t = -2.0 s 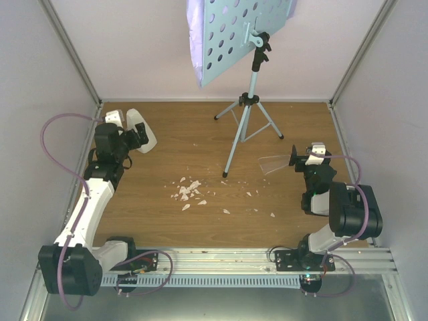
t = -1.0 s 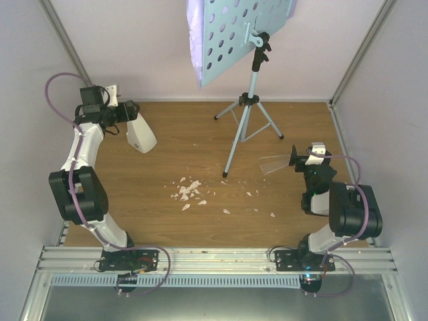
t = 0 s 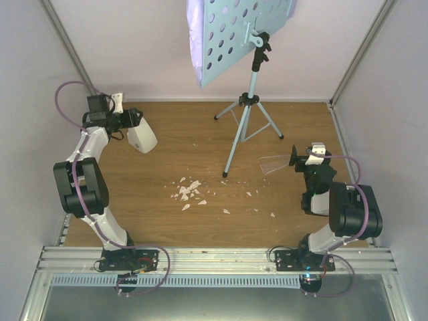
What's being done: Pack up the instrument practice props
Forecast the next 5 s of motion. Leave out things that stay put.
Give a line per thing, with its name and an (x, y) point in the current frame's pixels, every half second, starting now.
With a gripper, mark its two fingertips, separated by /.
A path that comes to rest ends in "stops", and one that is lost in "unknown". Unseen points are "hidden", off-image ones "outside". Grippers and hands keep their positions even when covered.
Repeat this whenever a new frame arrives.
white metronome: (141, 132) (142, 131) (146, 138) (166, 153) (192, 176) (198, 182) (198, 183) (197, 183) (197, 183) (197, 183) (202, 186)
robot's left gripper: (130, 115)/(143, 114) (131, 118)/(143, 117) (133, 120)/(144, 120) (152, 130)/(161, 130) (181, 151)/(191, 152) (192, 162)/(203, 164) (190, 160)/(214, 165) (171, 135)/(193, 140) (171, 174)/(183, 169) (177, 184)/(185, 181) (183, 190)/(188, 188)
robot's right gripper: (294, 146)/(319, 145) (294, 146)/(319, 145) (294, 146)/(319, 145) (295, 146)/(320, 146) (297, 146)/(322, 147) (308, 137)/(334, 144) (326, 132)/(350, 145) (294, 136)/(314, 138) (238, 175)/(248, 173) (216, 192)/(226, 186) (215, 189)/(228, 180)

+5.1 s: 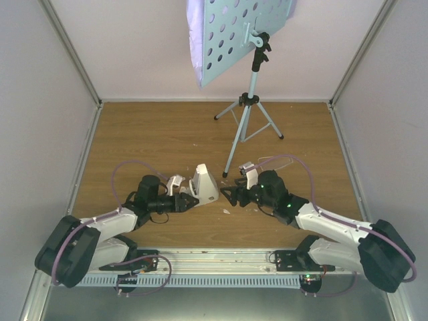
white metronome: (203, 187) (203, 187) (203, 187) (204, 186) (205, 189) (206, 195) stops
robot's left gripper: (193, 202)/(198, 201) (179, 183)/(190, 182) (170, 179)/(186, 177) (169, 182)/(185, 179) (171, 177)/(185, 177) (172, 171)/(185, 174) (179, 177)/(190, 178) (190, 184)/(198, 187) (196, 187)/(202, 191) stops
robot's right gripper: (221, 189)/(235, 181) (219, 187)/(237, 177) (199, 172)/(217, 164) (195, 173)/(208, 166) (200, 180)/(207, 170) (201, 193)/(211, 172) (206, 202)/(218, 179) (203, 196)/(217, 175) (202, 194)/(217, 173) (199, 196)/(213, 175) (200, 190)/(214, 172)

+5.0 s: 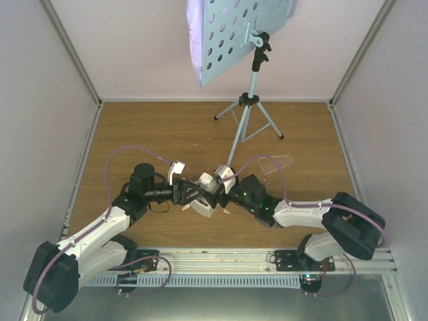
robot's right gripper: (199, 190)/(215, 171) (202, 187)/(214, 173) (205, 189)/(217, 175) (206, 188)/(217, 176) (208, 187)/(218, 177) (208, 188)/(219, 176) (209, 186)/(220, 175) (210, 186)/(220, 176) (209, 184)/(220, 174) stops

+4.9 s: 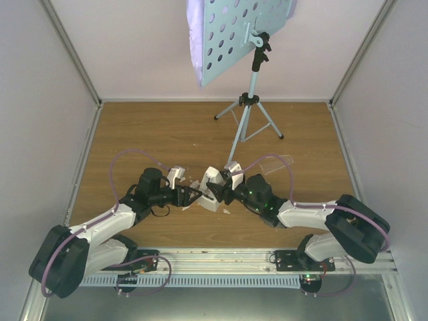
white metronome: (212, 189) (212, 190) (213, 190) (216, 191) (221, 193) stops
clear plastic metronome cover: (275, 164) (275, 164) (275, 164) (275, 164) (275, 164) (275, 164) (273, 163) (276, 161) (281, 158) (269, 143) (264, 144)
robot's left gripper: (191, 191)/(201, 194) (191, 190)/(202, 193) (193, 190)/(205, 193) (200, 195)/(210, 199) (205, 193)/(216, 201) (191, 187)/(206, 195) (189, 188)/(204, 196) (186, 187)/(202, 195) (187, 172)/(203, 178) (236, 159)/(256, 170) (242, 154)/(257, 161)
robot's right gripper: (207, 183)/(219, 172) (207, 184)/(223, 168) (247, 161)/(267, 157) (271, 162)/(289, 169) (273, 159)/(286, 165) (275, 160)/(288, 166) (278, 160)/(284, 163) (282, 163)/(283, 163) (288, 157)/(289, 157) (283, 138)/(284, 139) (270, 140)/(271, 140)

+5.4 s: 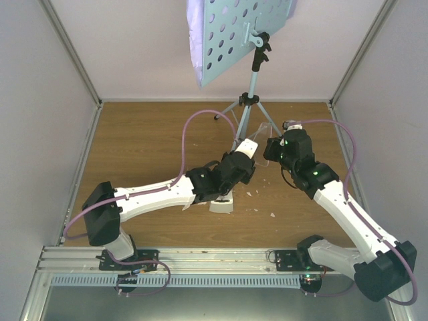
clear plastic metronome cover: (261, 145) (261, 145) (261, 145) (255, 144) (241, 150) (236, 154) (236, 159) (233, 160) (230, 159) (230, 160) (240, 169)
robot's left gripper: (244, 153)/(253, 158) (247, 153)/(249, 155) (247, 153)/(249, 154) (238, 152)/(239, 153) (220, 157)/(220, 158) (219, 165)/(219, 166) (218, 166)/(218, 166) (214, 165)/(214, 166) (214, 165)/(214, 166) (213, 165)/(213, 166) (203, 171)/(210, 182)
robot's right gripper: (269, 140)/(270, 140) (269, 140)/(269, 141) (267, 140)/(271, 141) (269, 134)/(294, 139) (267, 139)/(277, 132) (247, 159)/(246, 137) (243, 162)/(238, 138) (239, 155)/(235, 139) (234, 156)/(230, 140) (232, 155)/(228, 142) (239, 156)/(244, 144)

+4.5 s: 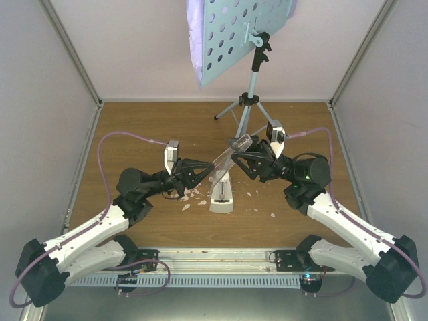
white metronome: (221, 193) (221, 193) (221, 193) (222, 193) (224, 192) (229, 191) stops
clear plastic metronome cover: (230, 160) (240, 168) (241, 180) (241, 185) (244, 185) (247, 187) (246, 186) (241, 185) (238, 185) (243, 187) (244, 187)
robot's left gripper: (213, 165)/(213, 166) (207, 162)/(211, 175) (199, 203)/(210, 209) (206, 209)/(220, 215) (209, 202)/(225, 209) (223, 201)/(238, 210) (204, 184)/(220, 192) (202, 185)/(218, 191) stops
robot's right gripper: (232, 155)/(228, 142) (234, 155)/(235, 142) (237, 175)/(244, 166) (227, 189)/(237, 179) (230, 185)/(241, 177) (234, 186)/(245, 178) (235, 187)/(247, 177) (230, 186)/(241, 176) (227, 186)/(238, 176) (232, 187)/(244, 179) (230, 187)/(243, 179)

